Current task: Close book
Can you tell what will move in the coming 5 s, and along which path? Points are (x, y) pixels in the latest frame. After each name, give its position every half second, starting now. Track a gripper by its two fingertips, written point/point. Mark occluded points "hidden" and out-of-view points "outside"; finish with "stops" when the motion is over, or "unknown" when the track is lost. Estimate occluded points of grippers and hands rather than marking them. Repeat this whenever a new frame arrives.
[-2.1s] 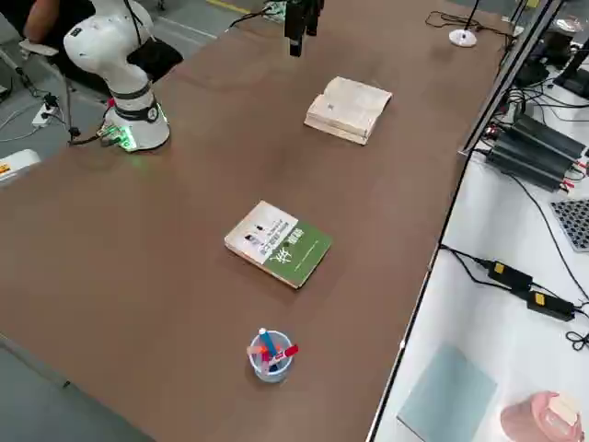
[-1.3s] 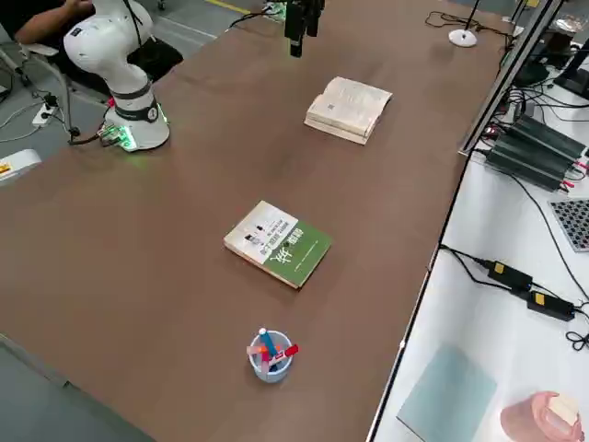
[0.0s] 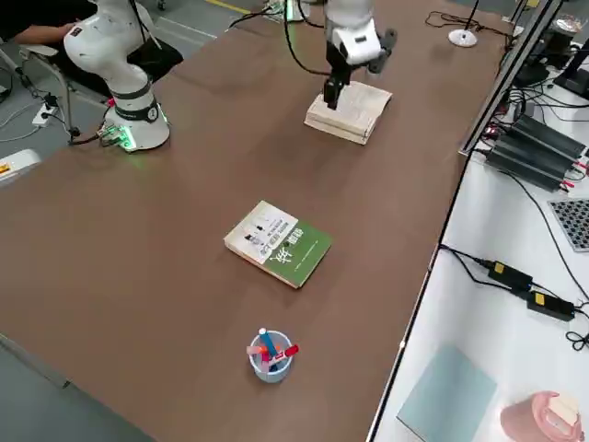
left gripper: (331, 109)/(343, 87) (343, 109)/(353, 89) (347, 110)/(356, 91) (350, 111)/(358, 93) (348, 115)/(357, 96) (346, 118)/(355, 100) (343, 122)/(353, 104) (341, 125)/(351, 107) (339, 127)/(349, 109) stops
right gripper: outside outside outside (406, 22)/(423, 18) (404, 30)/(422, 26) (403, 37)/(420, 34) (401, 42)/(418, 39) (399, 45)/(417, 42) (398, 48)/(416, 44) (395, 51)/(413, 48) (391, 54)/(410, 52)

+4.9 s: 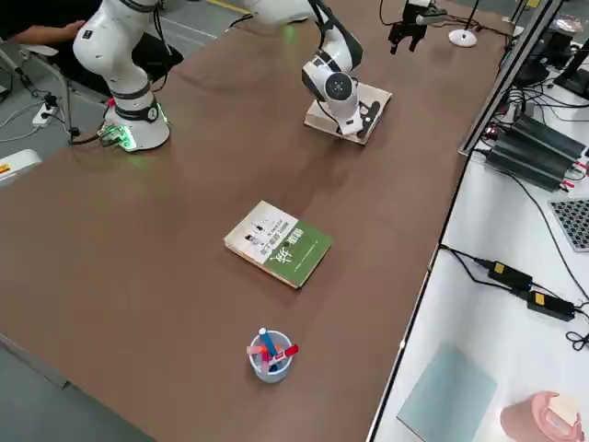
right gripper: (392, 53)/(411, 51) (387, 59)/(407, 57) (386, 62)/(406, 61) (385, 65)/(406, 64) (382, 71)/(404, 72) (380, 76)/(402, 78) (379, 81)/(401, 84) (378, 86)/(399, 89) (378, 91)/(397, 95) stops

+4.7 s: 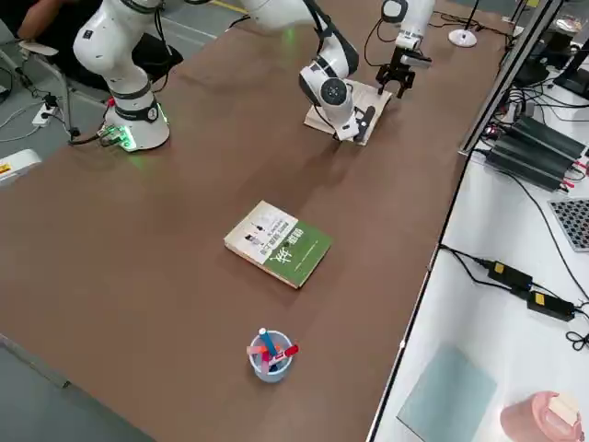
right gripper: (379, 94)/(399, 98) (378, 95)/(398, 99) (377, 96)/(397, 100) (375, 99)/(394, 104) (374, 100)/(393, 106) (374, 100)/(392, 107) (373, 100)/(390, 107) (372, 99)/(389, 107) stops

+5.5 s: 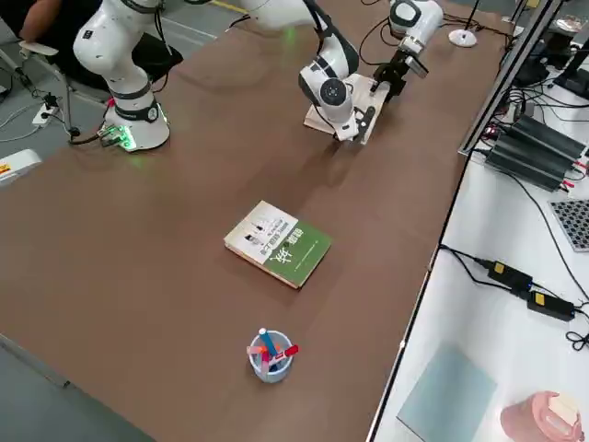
right gripper: (372, 91)/(386, 102) (373, 87)/(386, 99) (374, 83)/(386, 97) (375, 79)/(385, 93) (375, 76)/(385, 90) (375, 72)/(385, 86) (377, 68)/(387, 83) (378, 65)/(390, 80) (378, 63)/(389, 77) (375, 62)/(385, 76) (375, 62)/(382, 76)

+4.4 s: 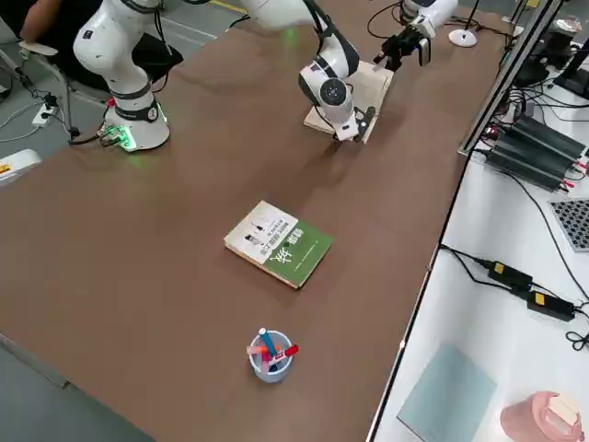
white paperback book: (349, 100) (346, 109) (343, 117) stops
left gripper: (335, 135)/(345, 117) (335, 136)/(345, 117) (335, 136)/(345, 118) (334, 138)/(344, 120) (333, 142)/(343, 123) (331, 148)/(342, 128) (329, 156)/(341, 134) (337, 159)/(349, 137) (345, 162)/(356, 139) (338, 129)/(350, 106) (327, 87)/(341, 64)
right gripper: (375, 62)/(386, 75) (375, 62)/(383, 76) (375, 62)/(379, 77) (383, 55)/(388, 70) (397, 44)/(404, 57) (411, 34)/(421, 41) (426, 24)/(438, 25) outside outside outside outside

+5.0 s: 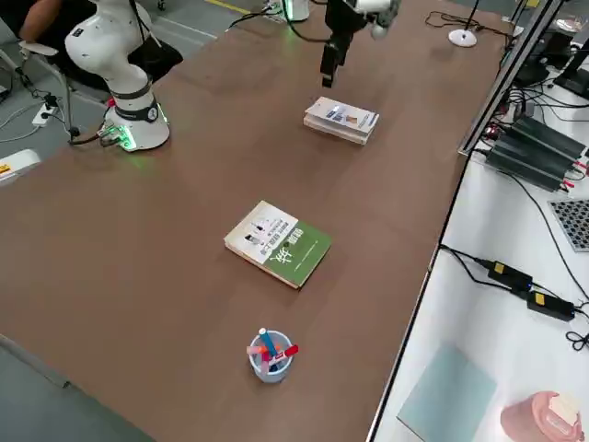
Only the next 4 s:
left gripper: (327, 87)/(341, 64) (318, 72)/(335, 52) (308, 58)/(329, 40) (307, 63)/(328, 44) (306, 67)/(328, 48) (305, 70)/(327, 51) (304, 72)/(327, 53) (306, 68)/(328, 50) (307, 65)/(329, 47)

